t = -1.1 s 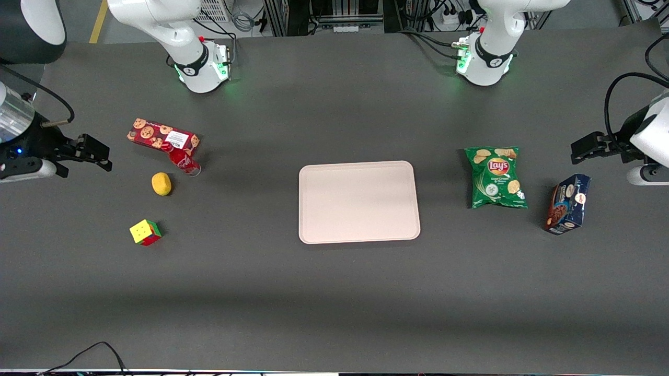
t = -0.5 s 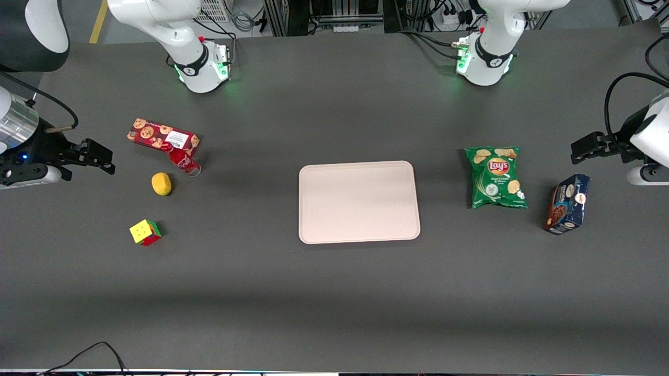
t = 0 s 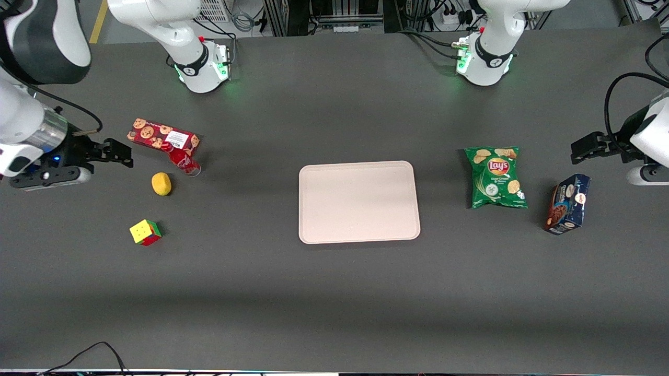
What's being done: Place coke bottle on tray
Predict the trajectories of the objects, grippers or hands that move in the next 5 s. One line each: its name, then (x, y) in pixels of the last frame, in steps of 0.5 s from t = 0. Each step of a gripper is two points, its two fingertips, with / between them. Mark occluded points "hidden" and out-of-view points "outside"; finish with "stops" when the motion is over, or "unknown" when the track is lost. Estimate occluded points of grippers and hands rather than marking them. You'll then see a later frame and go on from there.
red coke bottle: (183, 161) (183, 161) (183, 161) (183, 161) (183, 161) (182, 161) (173, 162) (165, 163) (200, 169) (278, 181) (310, 198)
gripper: (94, 170)/(130, 165) (134, 159)/(165, 154) (150, 150)/(179, 145) (154, 148)/(182, 143) (159, 147)/(180, 143) (167, 147)/(176, 145) (166, 147)/(175, 146) (148, 147)/(158, 145) (174, 149)/(185, 148) (265, 163)/(277, 163) (302, 180)/(312, 181)

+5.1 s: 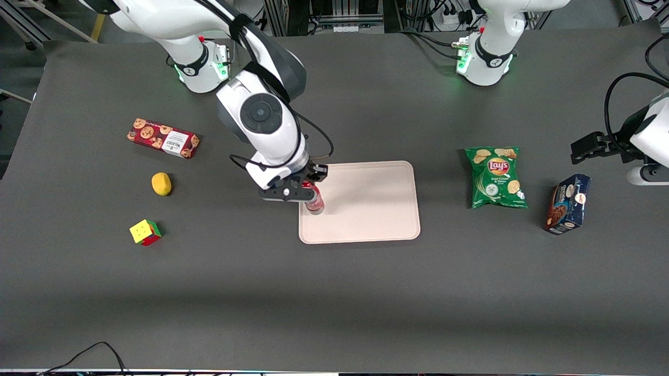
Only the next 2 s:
gripper: (303, 182)/(314, 183) (306, 187)/(316, 188) (303, 187)/(319, 188) (292, 190)/(323, 192) (229, 197)/(263, 204)

